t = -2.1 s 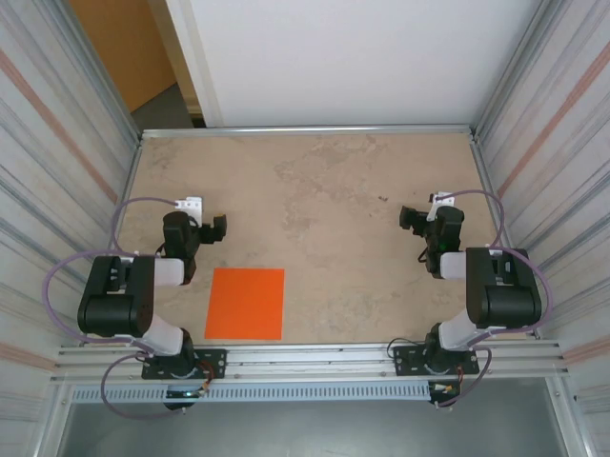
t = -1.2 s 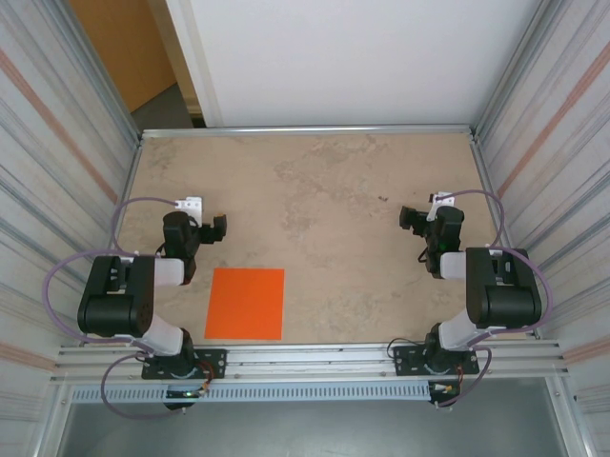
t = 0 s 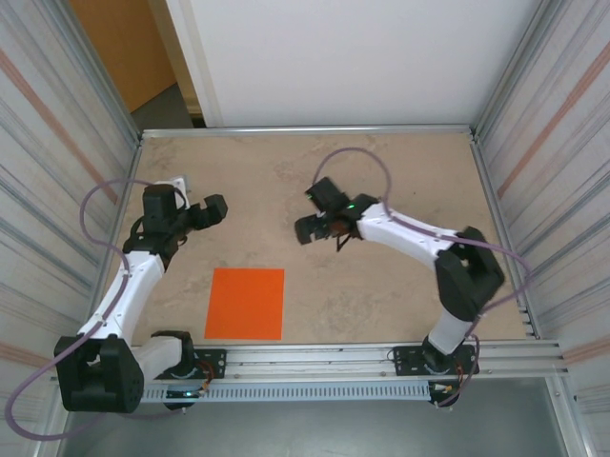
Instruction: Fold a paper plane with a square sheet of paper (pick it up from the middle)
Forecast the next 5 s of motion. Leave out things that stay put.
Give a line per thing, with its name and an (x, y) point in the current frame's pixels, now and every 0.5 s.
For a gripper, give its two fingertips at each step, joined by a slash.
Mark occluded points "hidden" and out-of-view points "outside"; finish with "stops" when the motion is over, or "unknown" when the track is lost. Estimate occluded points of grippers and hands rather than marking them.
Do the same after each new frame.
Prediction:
orange square sheet of paper: (246, 303) (246, 303) (254, 285) (311, 228) (317, 227) (317, 227) (316, 227) (315, 250) stops
robot's left gripper: (192, 211)/(221, 202) (182, 218)/(210, 204) (183, 220)/(211, 206) (193, 224)/(218, 210) (256, 236)/(271, 228) (301, 230)/(309, 224) (300, 230)/(307, 225) (295, 242)/(299, 240) (292, 242)/(292, 242) (291, 248)/(291, 248) (292, 251)/(292, 251)
robot's right gripper: (305, 232)/(336, 222) (261, 275)/(285, 252) (266, 267)/(290, 246) (335, 222)/(365, 222) (332, 208)/(355, 212) (334, 209)/(345, 213) (334, 217)/(343, 221) (333, 242)/(344, 250) (339, 229)/(348, 233) (337, 237)/(343, 240) (336, 239)/(342, 242)

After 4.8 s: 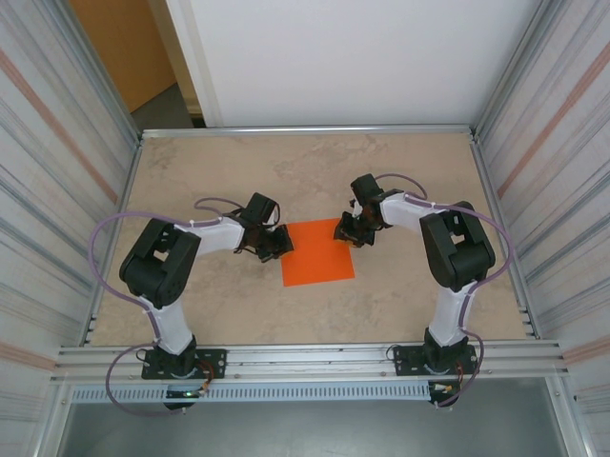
orange square sheet of paper: (315, 252) (315, 245) (315, 251) (314, 251) (311, 249) (307, 246) (303, 243) (303, 230) (308, 216) (316, 209) (315, 209)
robot's left gripper: (292, 251)/(292, 251) (294, 250)/(295, 250) (292, 251)/(295, 249) (293, 259)/(296, 258) (296, 257)/(300, 254) (297, 252)/(310, 241) (296, 253)/(309, 243) (295, 251)/(300, 248) (306, 219)/(309, 216) stops
robot's right gripper: (337, 240)/(343, 242) (332, 238)/(339, 241) (334, 239)/(341, 242) (336, 254)/(343, 257) (330, 251)/(336, 254) (323, 246)/(329, 249) (310, 248)/(316, 251) (326, 237)/(334, 242) (330, 208)/(342, 218) (327, 207)/(333, 213) (329, 209)/(329, 209)

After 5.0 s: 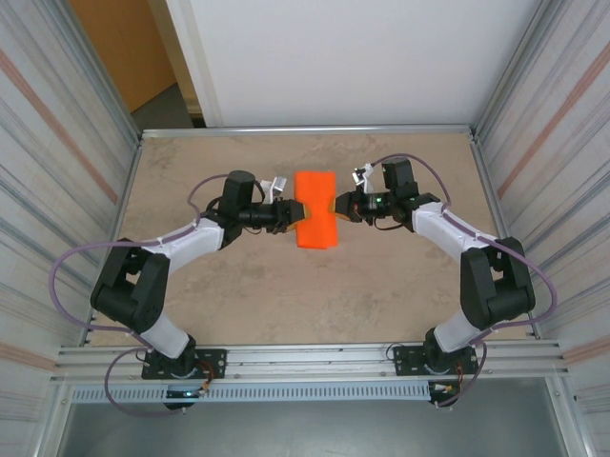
orange square sheet of paper: (315, 209) (327, 204) (309, 231) (310, 234) (311, 236) stops
robot's left gripper: (307, 220)/(311, 216) (276, 228)/(289, 214) (272, 236)/(286, 221) (288, 245)/(302, 237) (295, 244)/(308, 240) (298, 242)/(307, 240) (298, 244)/(310, 242) stops
robot's right gripper: (329, 209)/(329, 209) (337, 198)/(337, 198) (308, 217)/(308, 217) (319, 235)/(319, 235) (322, 236)/(323, 236) (323, 233)/(328, 236) (341, 228)/(347, 233) (345, 233)/(351, 237) (345, 234)/(351, 238) (341, 235)/(346, 239) (334, 236)/(338, 239)

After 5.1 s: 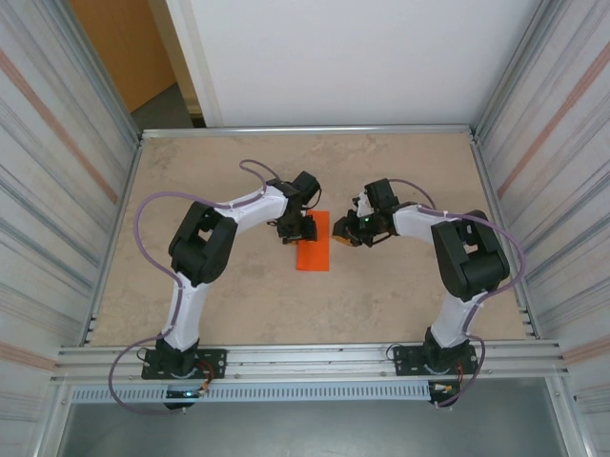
robot's left gripper: (297, 247)/(310, 246) (297, 248)/(310, 246) (297, 248)/(310, 247) (299, 243)/(311, 241) (305, 225)/(310, 224) (321, 240)/(321, 240) (313, 243)/(313, 243) (301, 245)/(301, 245) (307, 235)/(307, 235) (299, 236)/(299, 236) (309, 229)/(309, 229)
robot's right gripper: (332, 235)/(335, 238) (324, 236)/(325, 236) (321, 239)/(321, 239) (321, 241)/(321, 241) stops

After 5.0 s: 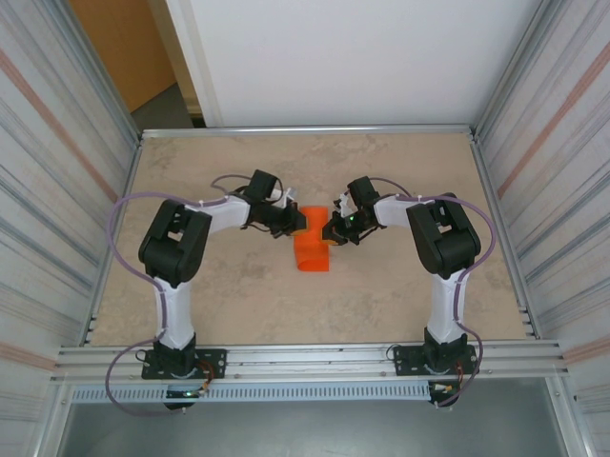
robot's left gripper: (308, 229)/(308, 229) (299, 228)/(299, 228) (310, 222)/(310, 222) (307, 222)/(307, 222) (287, 206)/(287, 206) (309, 214)/(309, 214) (299, 210)/(299, 210) (301, 217)/(301, 217) (306, 245)/(306, 245) (306, 249)/(306, 249) (290, 252)/(290, 252)

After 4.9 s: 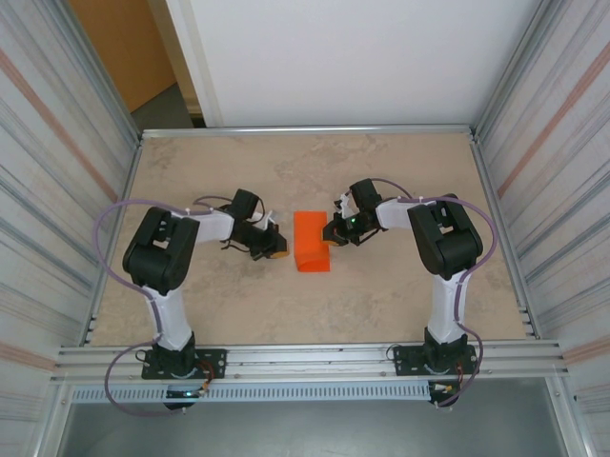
robot's left gripper: (289, 253)/(290, 253) (307, 256)/(307, 256) (287, 263)/(287, 263) (310, 263)/(310, 263) (289, 274)/(289, 274) (305, 244)/(305, 244) (306, 230)/(313, 226) (307, 224)/(314, 220) (306, 224)/(312, 220) stops
robot's right gripper: (323, 244)/(323, 244) (323, 244)/(323, 244) (323, 244)/(323, 244) (323, 244)/(323, 244) (324, 244)/(324, 244) (323, 240)/(324, 240) (337, 226)/(348, 231) (339, 249)/(350, 257) (329, 257)/(340, 264) (329, 260)/(338, 265) (326, 260)/(335, 265)

